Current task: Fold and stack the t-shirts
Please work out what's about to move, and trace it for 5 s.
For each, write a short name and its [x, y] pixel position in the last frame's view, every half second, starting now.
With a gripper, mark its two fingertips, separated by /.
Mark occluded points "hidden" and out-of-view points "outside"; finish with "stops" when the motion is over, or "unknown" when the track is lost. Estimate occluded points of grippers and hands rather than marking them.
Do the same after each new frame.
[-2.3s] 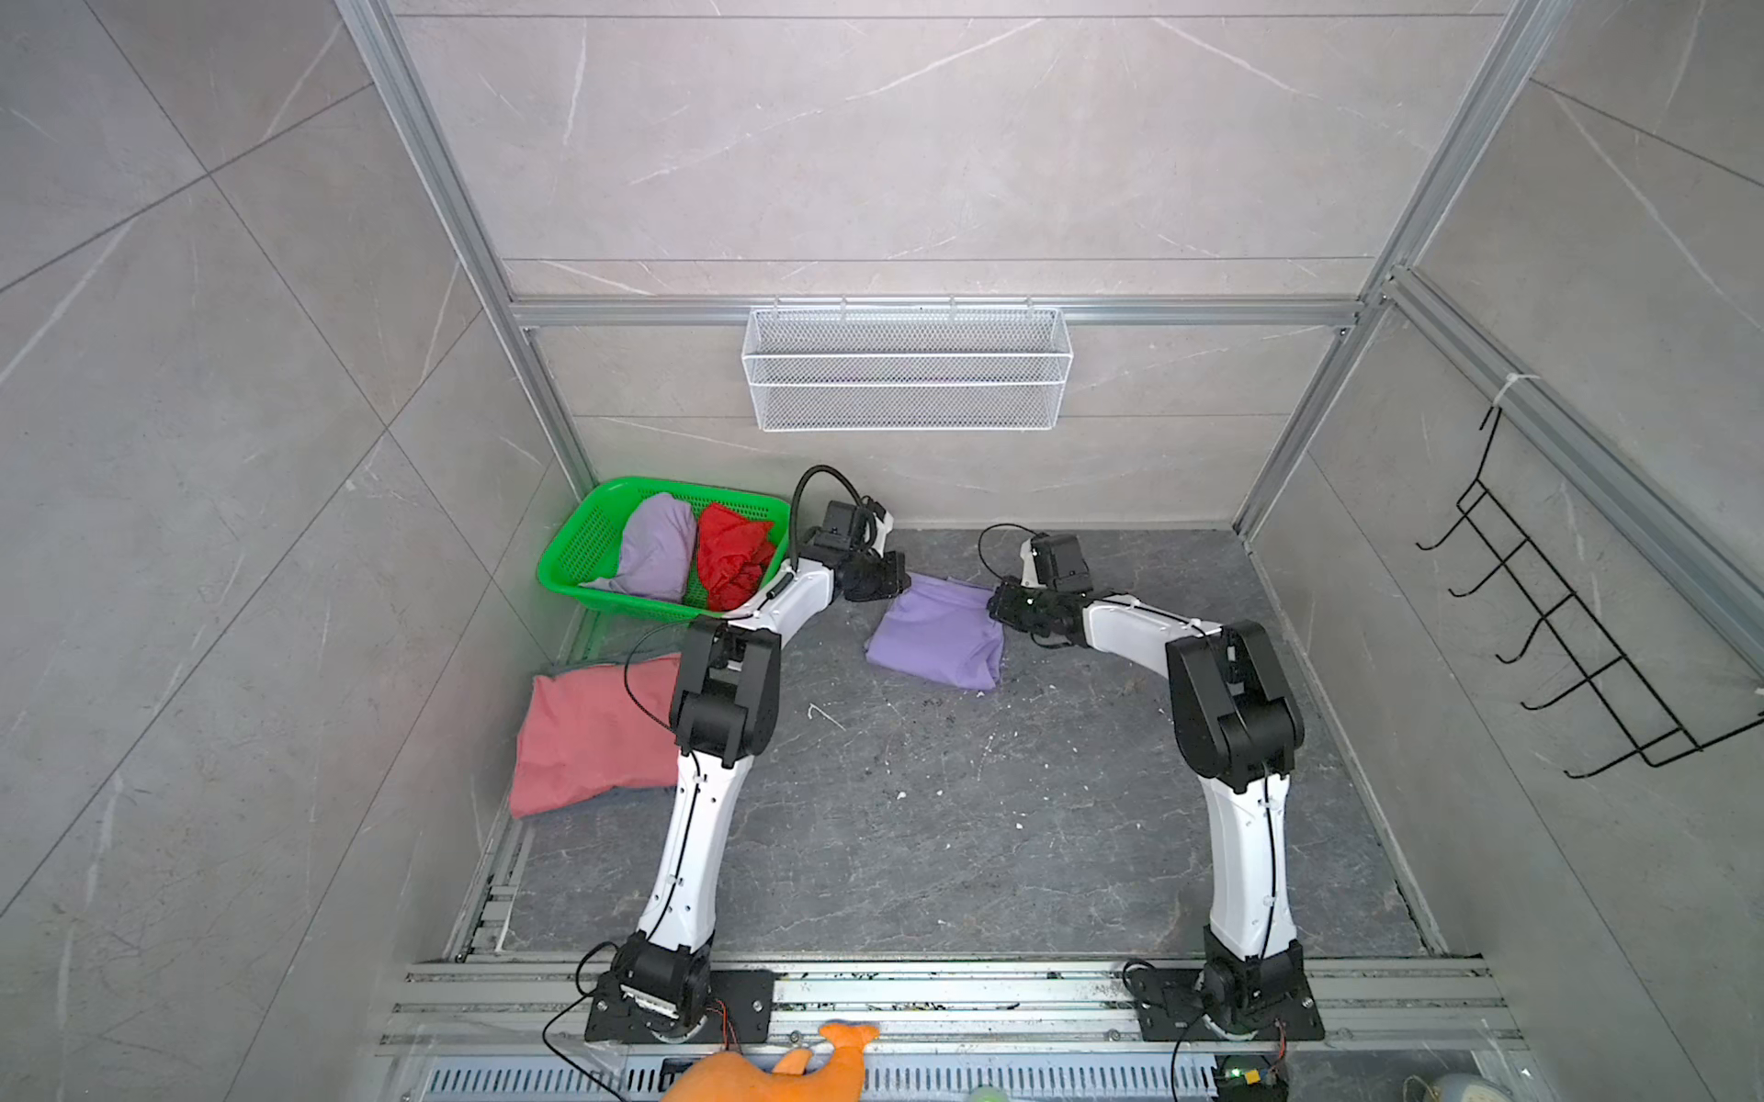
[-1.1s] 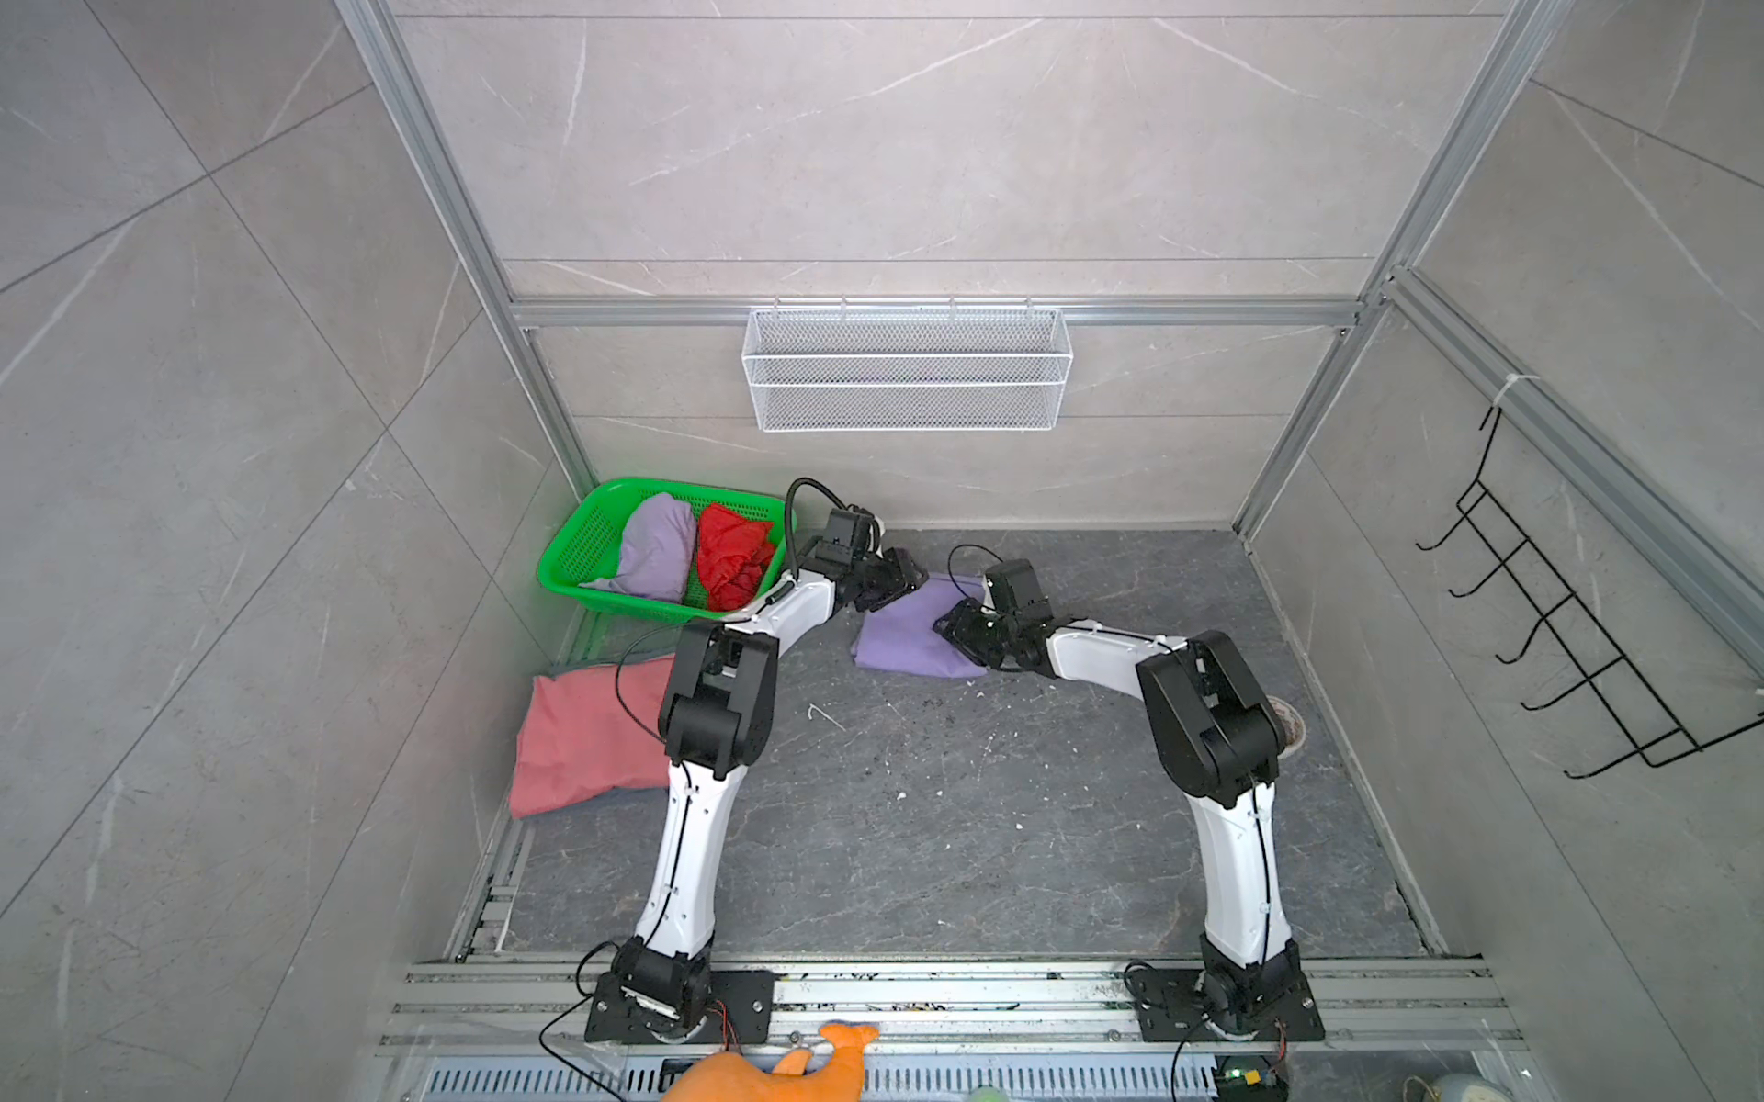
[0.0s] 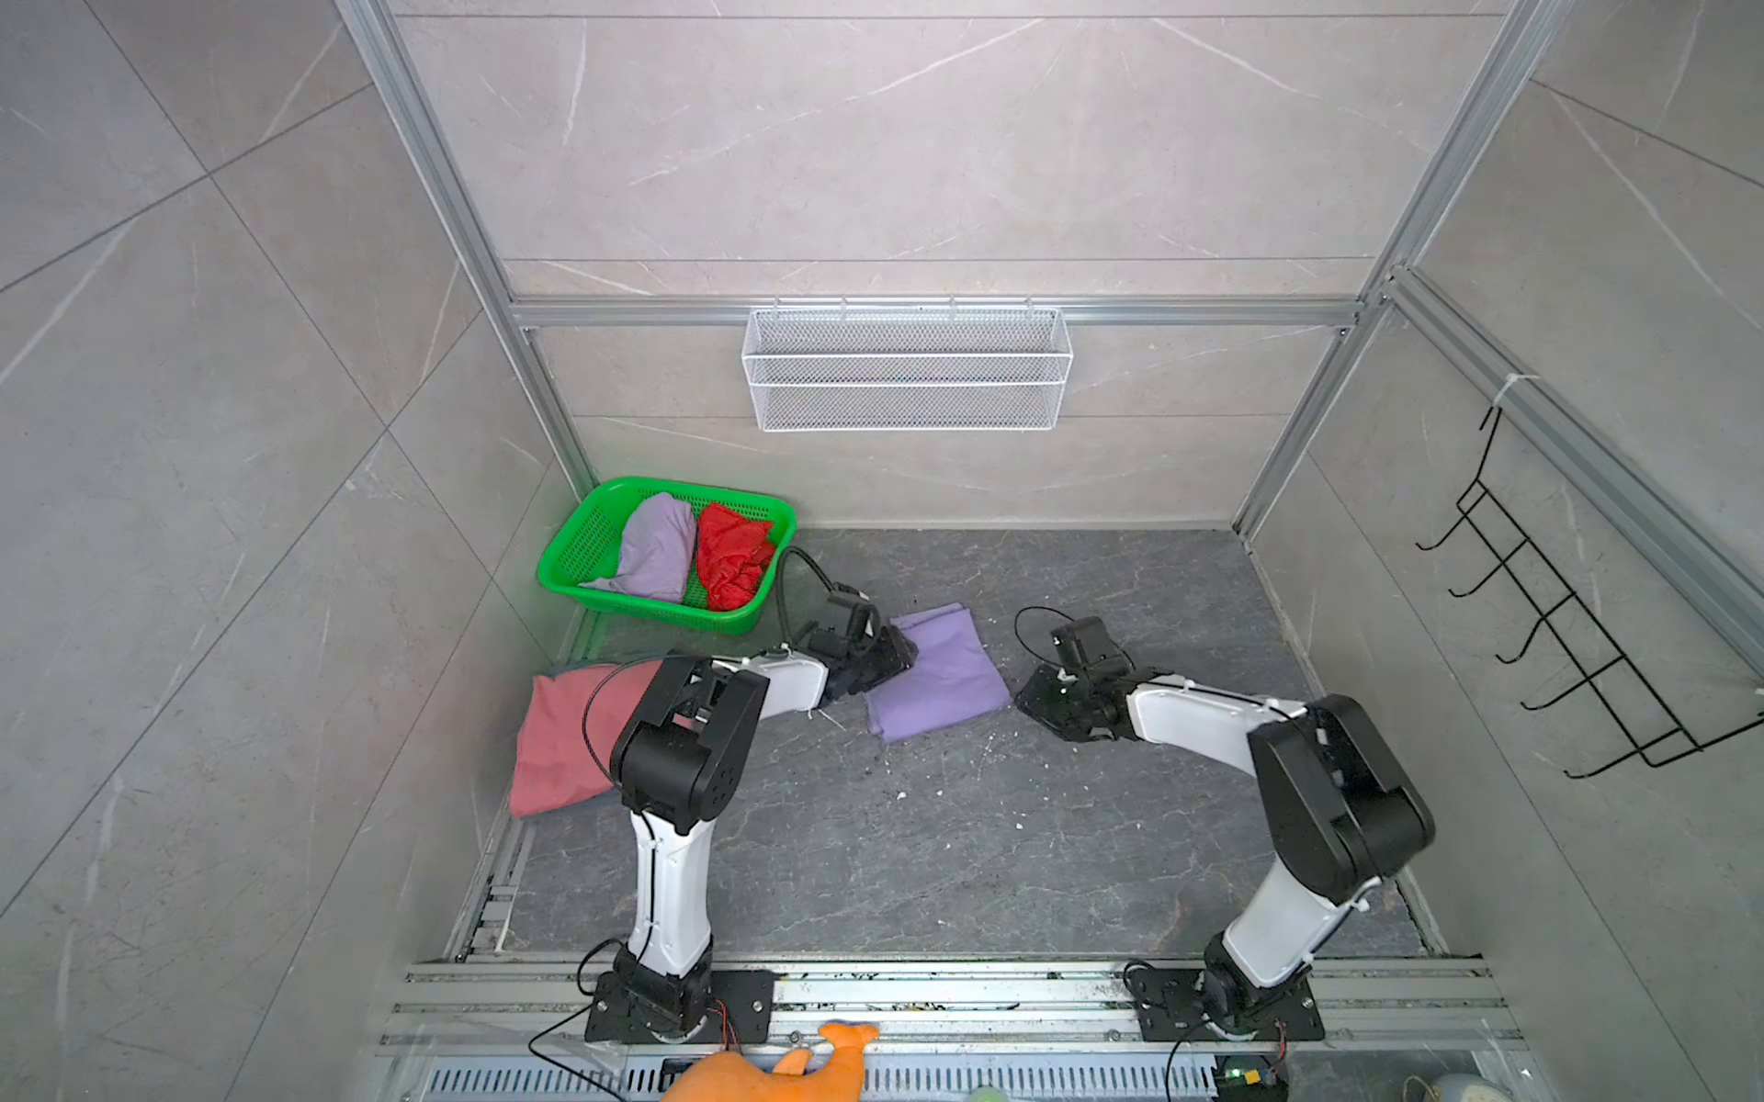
folded purple t-shirt: [934, 672] [952, 734] [947, 736] [946, 736] [954, 735] [955, 734] [954, 738] [949, 743] [944, 748] [935, 752] [865, 744]
robot's left gripper: [895, 671]/[919, 657] [881, 713]/[912, 699] [846, 788]/[883, 770] [896, 785]/[909, 774] [908, 778]/[909, 777] [907, 766]/[908, 765] [901, 781]/[909, 774] [865, 790]/[902, 747] [891, 795]/[920, 754] [908, 771]/[910, 768] [832, 745]/[837, 743]
robot's right gripper: [1016, 698]/[1040, 714] [1004, 689]/[1039, 704] [962, 723]/[1002, 733] [946, 733]/[988, 742] [951, 734]/[999, 722] [906, 826]/[944, 774] [917, 787]/[927, 775] [919, 787]/[924, 780] [911, 788]/[917, 781] [901, 797]/[913, 784] [916, 772]/[971, 735]

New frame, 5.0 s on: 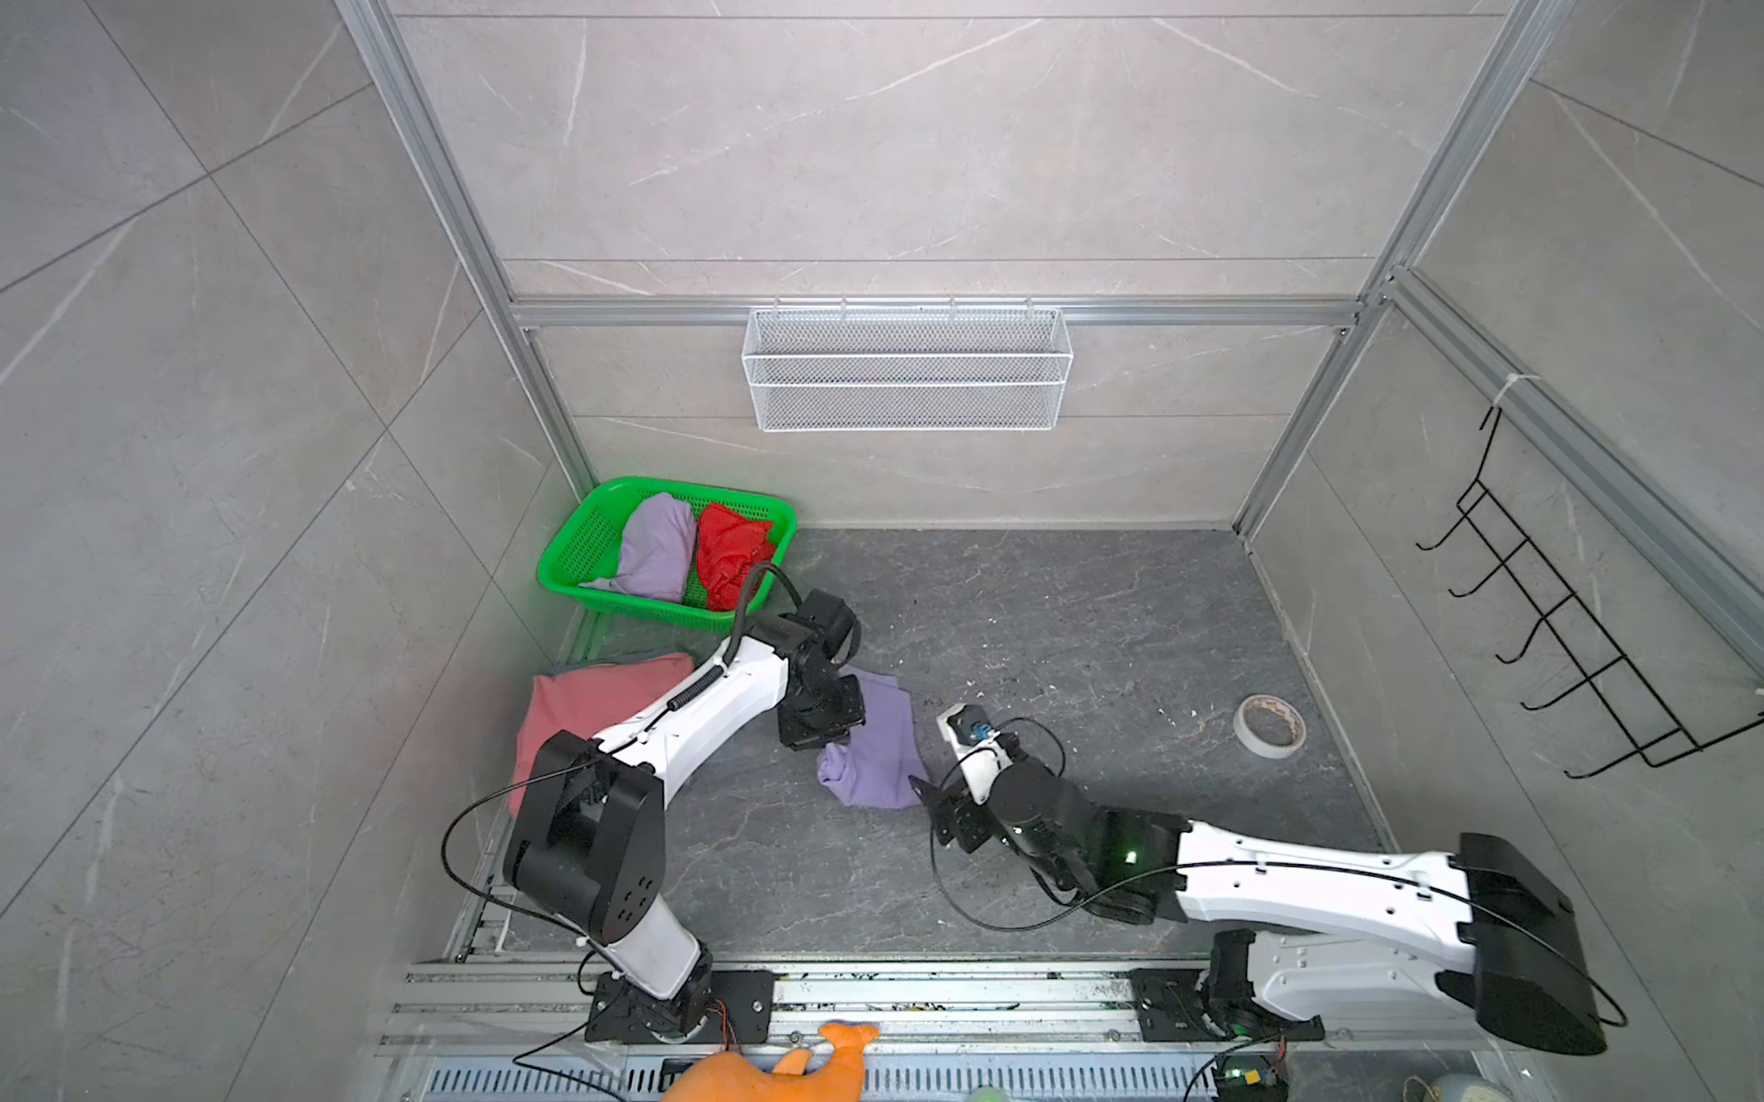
folded purple t-shirt: [874, 744] [739, 744] [681, 683] [653, 705] [642, 714] [629, 722] [625, 722] stops
robot's left gripper: [842, 743]/[847, 742] [728, 719]/[734, 719] [662, 677]/[668, 675] [636, 698]/[642, 697] [607, 715]/[613, 714] [526, 726]/[581, 715] [576, 707]/[624, 673] [589, 727]/[627, 689] [573, 701]/[612, 662] stops
robot's right gripper: [911, 779]/[964, 740] [969, 672]/[1043, 663] [1015, 647]/[1085, 654] [1046, 643]/[1117, 655] [1055, 642]/[1127, 654] [1055, 642]/[1127, 654] [1068, 640]/[1142, 653] [1107, 637]/[1186, 651] stops

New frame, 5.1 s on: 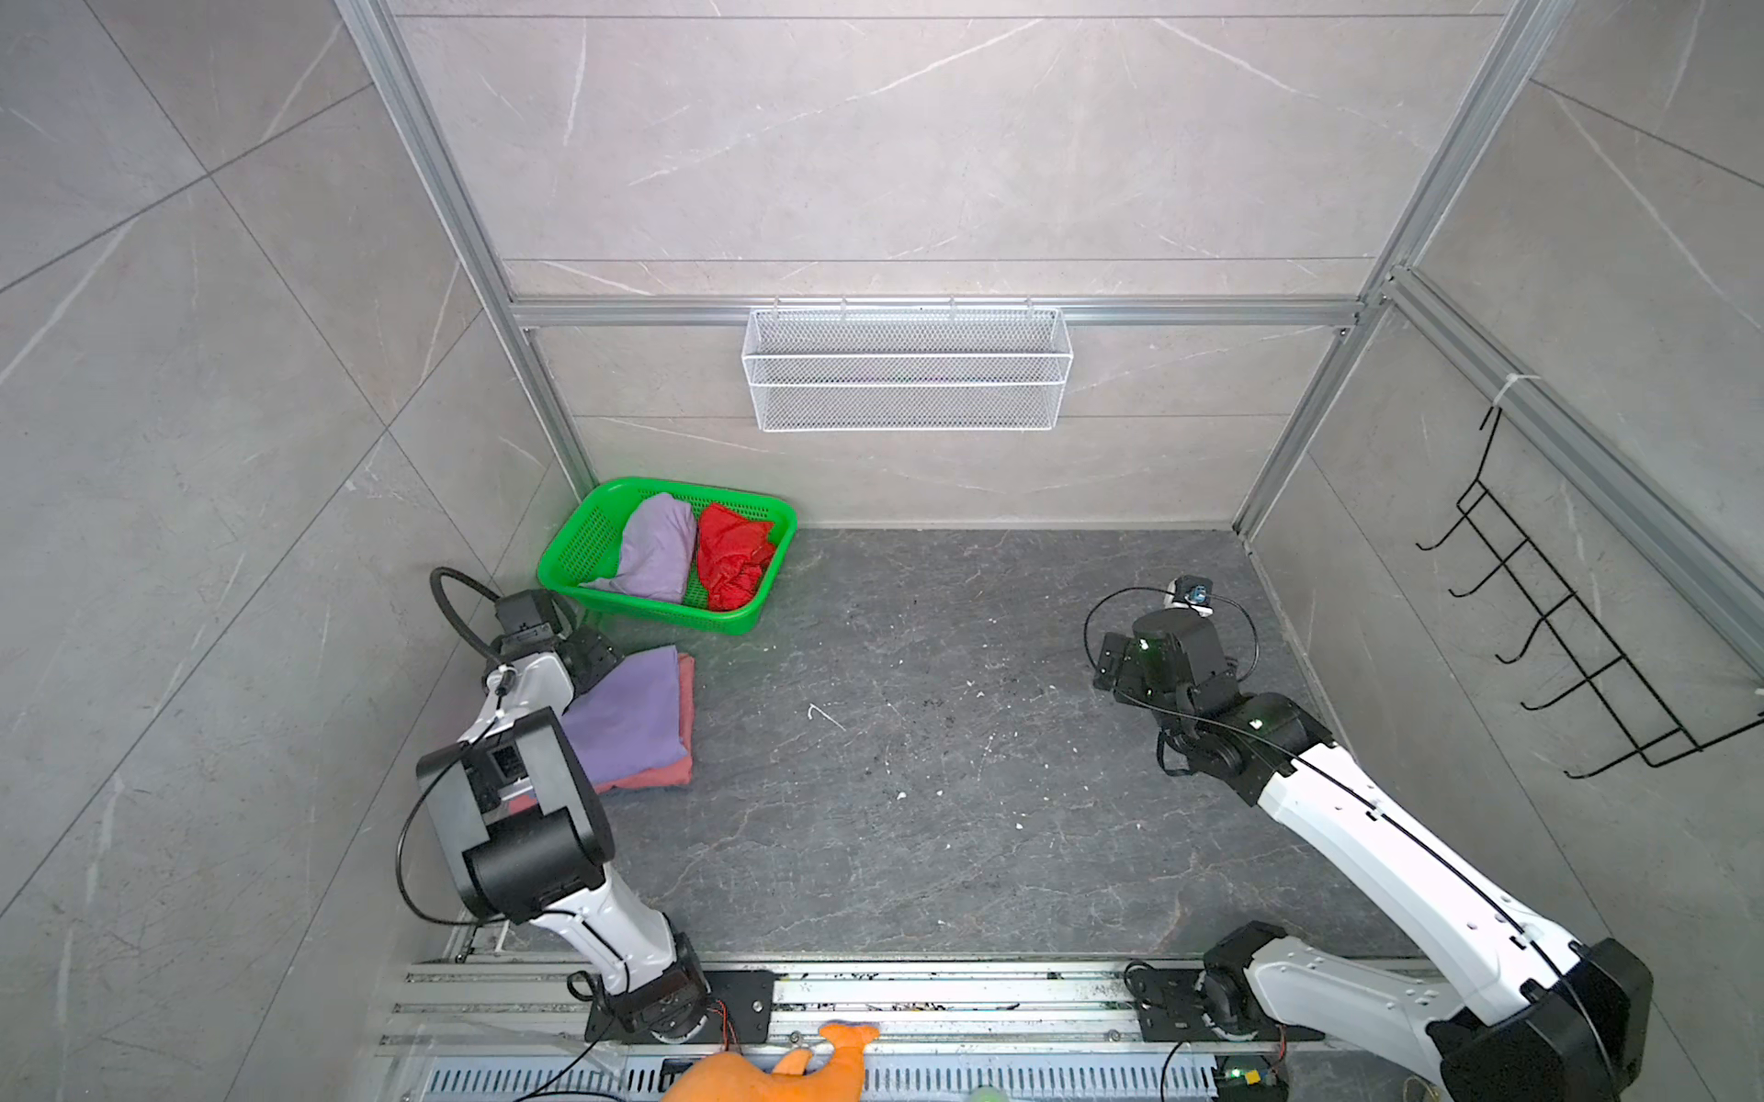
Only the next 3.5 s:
robot's left gripper: [570, 687]/[607, 652] [620, 629]/[679, 596] [673, 705]/[740, 690] [665, 713]/[732, 703] [655, 698]/[720, 686] stops
robot's right gripper: [1112, 644]/[1192, 660] [1176, 632]/[1253, 661] [1183, 677]/[1251, 711] [1181, 676]/[1248, 710] [1166, 669]/[1235, 691] [1109, 681]/[1177, 684] stops

